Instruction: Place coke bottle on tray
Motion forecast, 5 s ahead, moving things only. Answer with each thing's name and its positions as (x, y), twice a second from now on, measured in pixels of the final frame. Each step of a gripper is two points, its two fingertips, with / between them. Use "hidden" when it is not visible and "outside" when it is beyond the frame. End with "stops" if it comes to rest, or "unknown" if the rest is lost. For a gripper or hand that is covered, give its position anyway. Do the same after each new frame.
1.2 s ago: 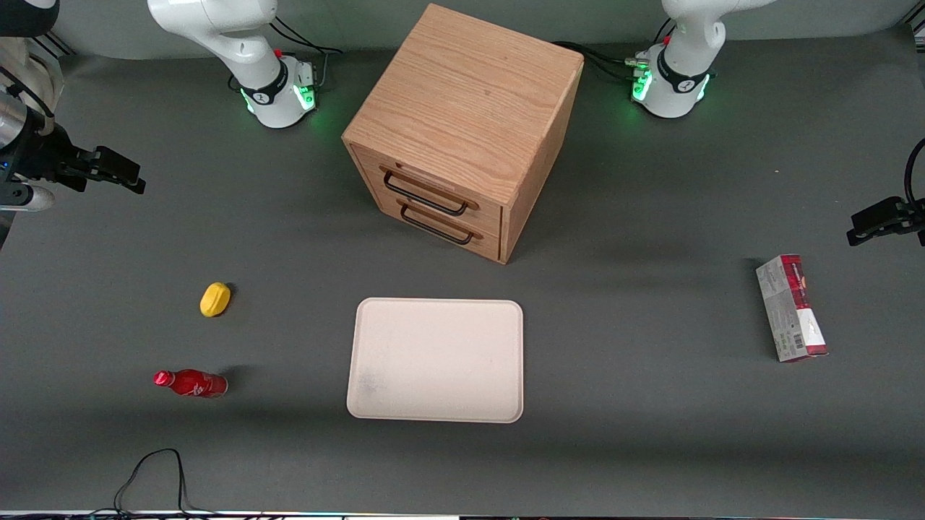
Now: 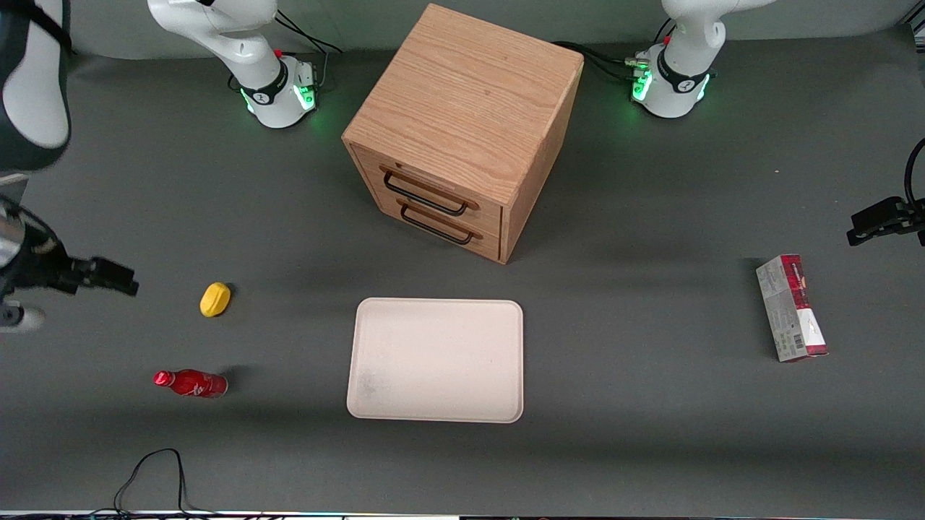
red coke bottle: (194, 383) (194, 383) (194, 383) (194, 383) (194, 383) (194, 382) (197, 370) (297, 371) (337, 374) (346, 379) (355, 383)
left gripper: (133, 273)/(137, 289) (163, 342)/(165, 355) (186, 366)/(186, 378) (191, 370)/(189, 383) (193, 368)/(192, 381) (184, 368)/(184, 381) (174, 351)/(173, 365) (293, 348)/(287, 364) (335, 349)/(327, 367) (337, 353)/(330, 371) (339, 357)/(333, 375)

